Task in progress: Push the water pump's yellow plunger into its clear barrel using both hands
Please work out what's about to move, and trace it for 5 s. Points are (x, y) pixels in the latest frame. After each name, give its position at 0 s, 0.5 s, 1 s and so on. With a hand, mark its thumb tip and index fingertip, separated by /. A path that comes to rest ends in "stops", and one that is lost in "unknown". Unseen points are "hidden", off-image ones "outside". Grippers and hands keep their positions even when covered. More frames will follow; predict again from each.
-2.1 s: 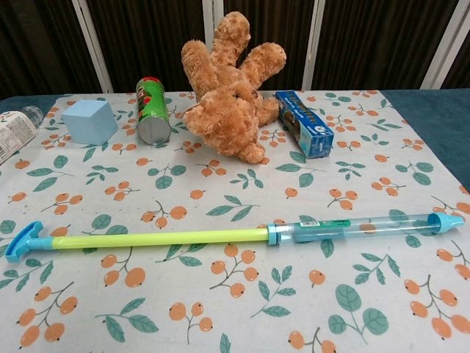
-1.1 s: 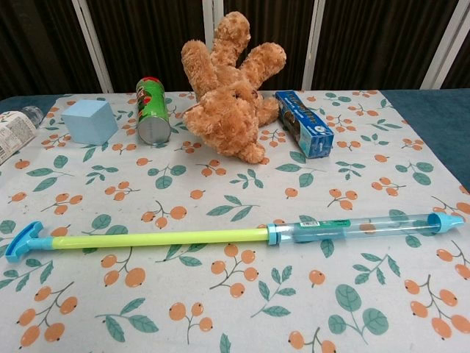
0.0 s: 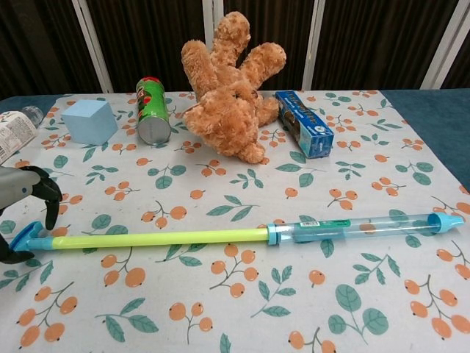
water pump with yellow plunger and clear barrel: (236, 235) (236, 235) (236, 235) (236, 235) (236, 235) (248, 237) stops
left robot hand: (32, 255)/(49, 228) (34, 250)/(46, 231) (40, 251)/(51, 234) (42, 252)/(51, 235) (41, 253)/(48, 237) (45, 239)/(51, 224) (44, 230)/(50, 216) (41, 230)/(48, 215) (39, 226)/(46, 212) (39, 222)/(45, 208) (38, 221)/(44, 207)
right robot hand: outside outside outside outside outside outside outside (469, 243)/(453, 168) (466, 262)/(437, 201) (457, 268)/(433, 218) (457, 269)/(438, 236)

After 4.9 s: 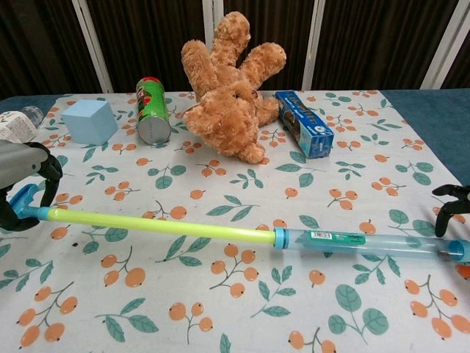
water pump with yellow plunger and clear barrel: (249, 235) (248, 236) (246, 238) (248, 233) (248, 227) (254, 226) (262, 225) (267, 222) (263, 221) (264, 226) (268, 228)
left robot hand: (38, 221)/(44, 207) (37, 222)/(43, 208) (35, 224)/(41, 210) (37, 221)/(43, 207) (45, 220)/(51, 206) (62, 222)/(67, 207) (82, 224)/(87, 210) (100, 224)/(104, 210) (107, 223)/(110, 208) (117, 229)/(122, 214) (133, 238)/(137, 221)
right robot hand: (458, 269)/(439, 235) (450, 270)/(435, 239) (447, 265)/(440, 243) (449, 255)/(443, 233) (443, 249)/(437, 226) (438, 246)/(432, 224) (433, 244)/(427, 221) (419, 239)/(411, 215) (401, 241)/(395, 216) (391, 245)/(386, 220) (386, 242)/(381, 218)

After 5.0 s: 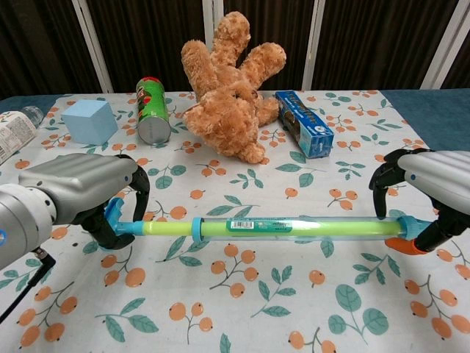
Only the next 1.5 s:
left robot hand: (133, 238)/(137, 221) (142, 238)/(145, 221) (131, 244)/(159, 185) (67, 226)/(106, 135)
right robot hand: (386, 242)/(381, 218) (391, 239)/(383, 215) (397, 231)/(365, 157) (458, 219)/(426, 134)

